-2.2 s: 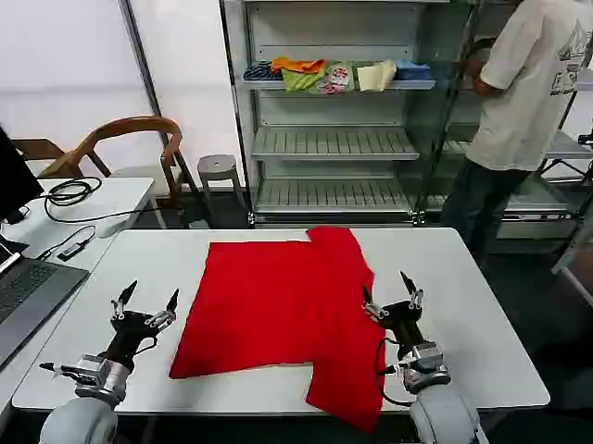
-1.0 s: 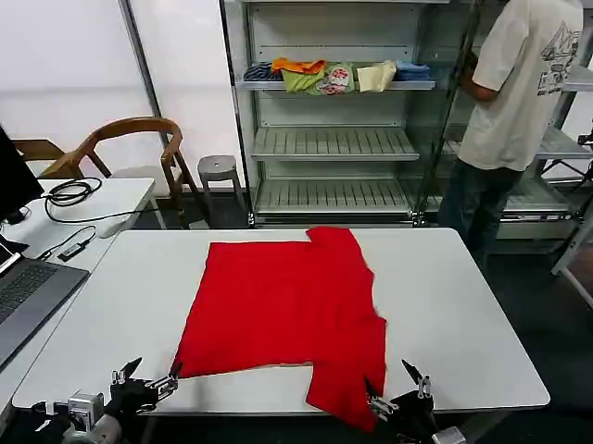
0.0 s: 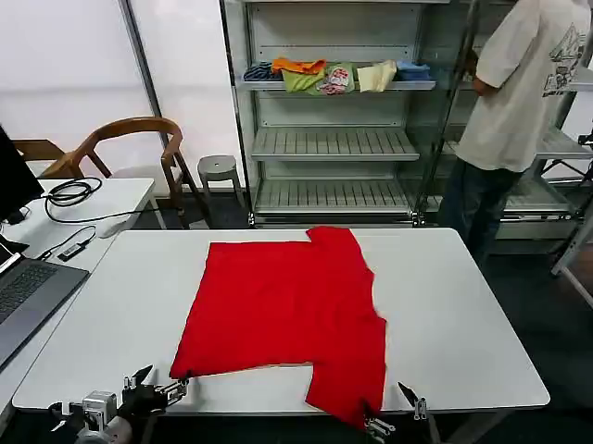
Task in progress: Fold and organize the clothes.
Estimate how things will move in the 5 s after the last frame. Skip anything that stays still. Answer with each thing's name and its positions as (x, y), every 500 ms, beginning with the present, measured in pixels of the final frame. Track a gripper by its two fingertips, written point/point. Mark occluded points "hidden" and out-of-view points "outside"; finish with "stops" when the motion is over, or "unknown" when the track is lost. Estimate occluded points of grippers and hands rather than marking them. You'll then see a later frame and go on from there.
red T-shirt: (292, 315) (292, 315) (292, 314) (291, 309) (289, 297) (286, 289) (285, 285) stops
robot's left gripper: (155, 368)/(188, 370) (174, 372)/(175, 372) (183, 365)/(183, 365) (182, 339)/(182, 339) (186, 315)/(186, 315) (185, 301)/(185, 301) (185, 298)/(185, 298) (189, 295)/(190, 295) (172, 293)/(200, 293) (168, 296)/(196, 298) (175, 313)/(203, 314)
robot's right gripper: (356, 397)/(388, 383) (368, 394)/(368, 394) (365, 384)/(365, 384) (366, 344)/(366, 344) (354, 306)/(354, 306) (349, 286)/(349, 286) (350, 274)/(350, 274) (352, 275)/(352, 275) (343, 276)/(370, 266) (353, 283)/(381, 274) (356, 306)/(385, 299)

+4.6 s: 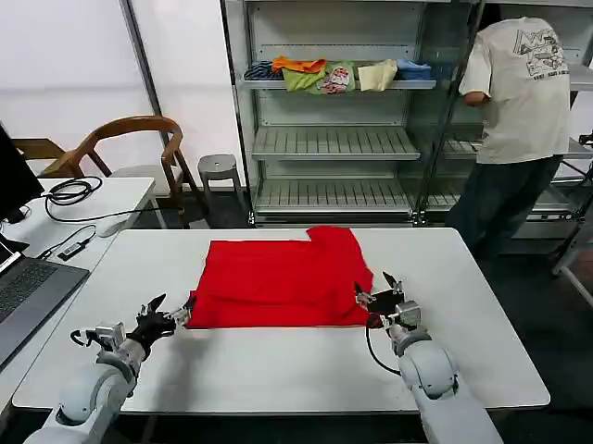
red T-shirt: (284, 283) (284, 283) (284, 283) (284, 283) (284, 284) (286, 294) (288, 306) (290, 319) (291, 323) stops
robot's left gripper: (171, 302)/(200, 304) (173, 313)/(202, 314) (170, 316)/(199, 316) (186, 317)/(186, 317) (191, 318)/(192, 318) (185, 324)/(186, 324) (183, 344)/(184, 344) (182, 360)/(182, 360) (165, 362)/(198, 364) (162, 340)/(196, 344) (170, 309)/(201, 313)
robot's right gripper: (354, 288)/(382, 279) (357, 308)/(386, 301) (358, 311)/(387, 305) (372, 311)/(372, 311) (370, 313)/(370, 313) (372, 317)/(372, 317) (377, 334)/(377, 334) (381, 351)/(381, 351) (370, 362)/(402, 353) (380, 338)/(414, 330) (365, 295)/(396, 289)

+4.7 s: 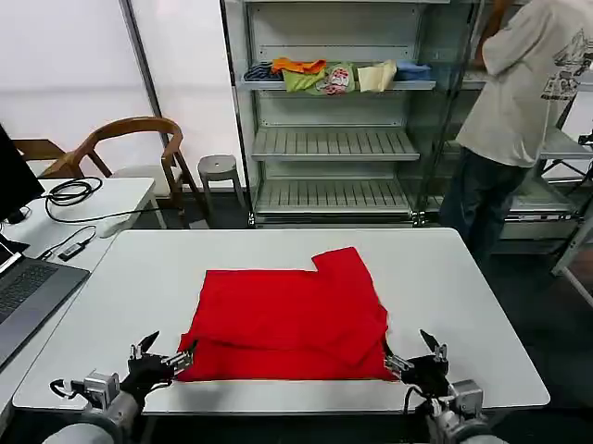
robot's left gripper: (163, 329)/(196, 333) (177, 298)/(207, 301) (189, 276)/(217, 280) (194, 270)/(220, 273) (192, 270)/(217, 272) (203, 271)/(204, 271) (206, 272)/(207, 272) (206, 270)/(206, 270) (207, 277)/(207, 277) (197, 286)/(198, 286) (195, 295)/(195, 295)
robot's right gripper: (376, 321)/(409, 314) (361, 275)/(391, 270) (355, 247)/(382, 244) (339, 240)/(364, 237) (337, 245)/(361, 242) (347, 246)/(347, 246) (344, 247)/(344, 247) (348, 247)/(348, 247) (348, 252)/(348, 252) (355, 259)/(355, 259) (357, 270)/(357, 270)

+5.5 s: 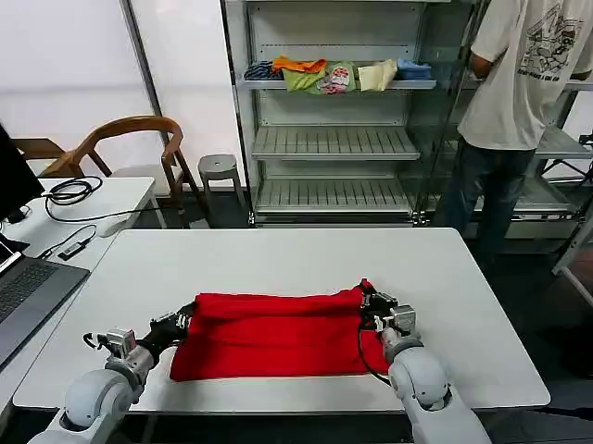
robot's left gripper: (196, 305)/(196, 305) (195, 310)/(195, 310) (194, 316)/(194, 316) (191, 322)/(192, 322) (174, 331)/(204, 336) (175, 319)/(206, 323) (181, 321)/(212, 322) (177, 325)/(209, 323) (174, 330)/(203, 328) (193, 331)/(194, 331) (195, 330)/(196, 329)
robot's right gripper: (361, 283)/(361, 283) (360, 290)/(360, 290) (362, 292)/(362, 292) (363, 297)/(363, 297) (352, 305)/(381, 299) (362, 303)/(392, 297) (382, 311)/(414, 306) (383, 316)/(416, 311) (377, 318)/(410, 313) (372, 314)/(404, 309) (372, 313)/(404, 308)

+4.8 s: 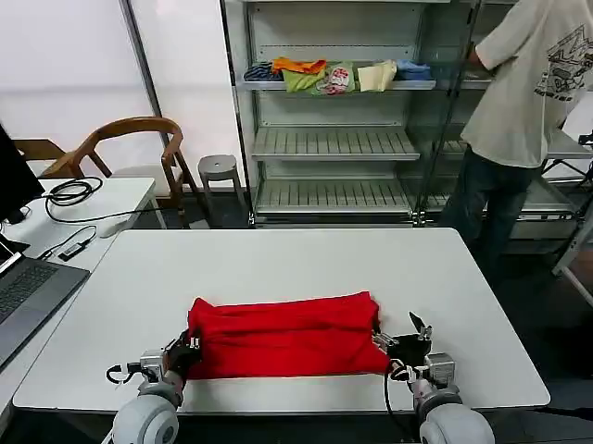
red T-shirt: (283, 339) (268, 338) (249, 335) (229, 333) (221, 330) (230, 332) (235, 333) stops
robot's left gripper: (195, 331)/(196, 331) (179, 320)/(179, 320) (115, 304)/(116, 304) (132, 289)/(133, 289) (199, 297)/(200, 297) (234, 301)/(235, 301) (248, 302)/(250, 302) (246, 301)/(277, 300) (253, 286)/(283, 282) (195, 290)/(228, 287) (178, 317)/(210, 314)
robot's right gripper: (371, 314)/(403, 309) (370, 311)/(402, 306) (365, 306)/(398, 301) (376, 308)/(409, 303) (393, 316)/(428, 311) (400, 320)/(435, 315) (402, 321)/(437, 316) (405, 323)/(441, 318) (405, 323)/(440, 318) (399, 312)/(434, 307) (400, 311)/(435, 307)

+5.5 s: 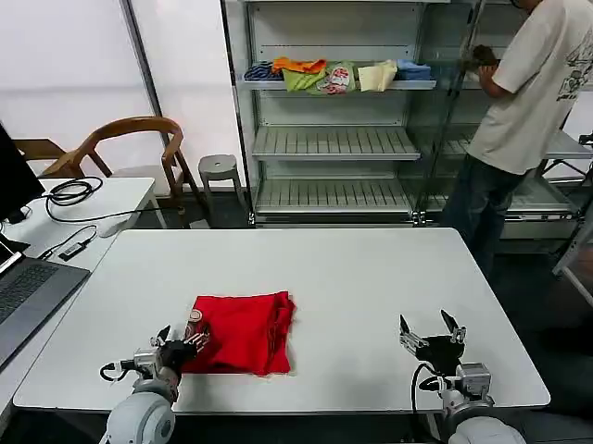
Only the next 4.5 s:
red T-shirt: (237, 335) (237, 335) (236, 333) (201, 330) (131, 321) (97, 314) (182, 323) (235, 323) (266, 324) (277, 327)
robot's left gripper: (174, 326)/(206, 323) (197, 328)/(198, 328) (201, 327)/(202, 326) (184, 309)/(185, 309) (96, 300)/(98, 300) (91, 290)/(92, 290) (222, 316)/(223, 317) (273, 303)/(274, 304) (281, 291)/(313, 292) (282, 272)/(315, 271)
robot's right gripper: (399, 310)/(435, 306) (398, 312)/(433, 307) (396, 313)/(431, 309) (394, 311)/(429, 307) (387, 308)/(421, 304) (393, 316)/(428, 311) (401, 318)/(437, 314) (413, 311)/(449, 307) (414, 302)/(451, 298) (408, 297)/(444, 292)

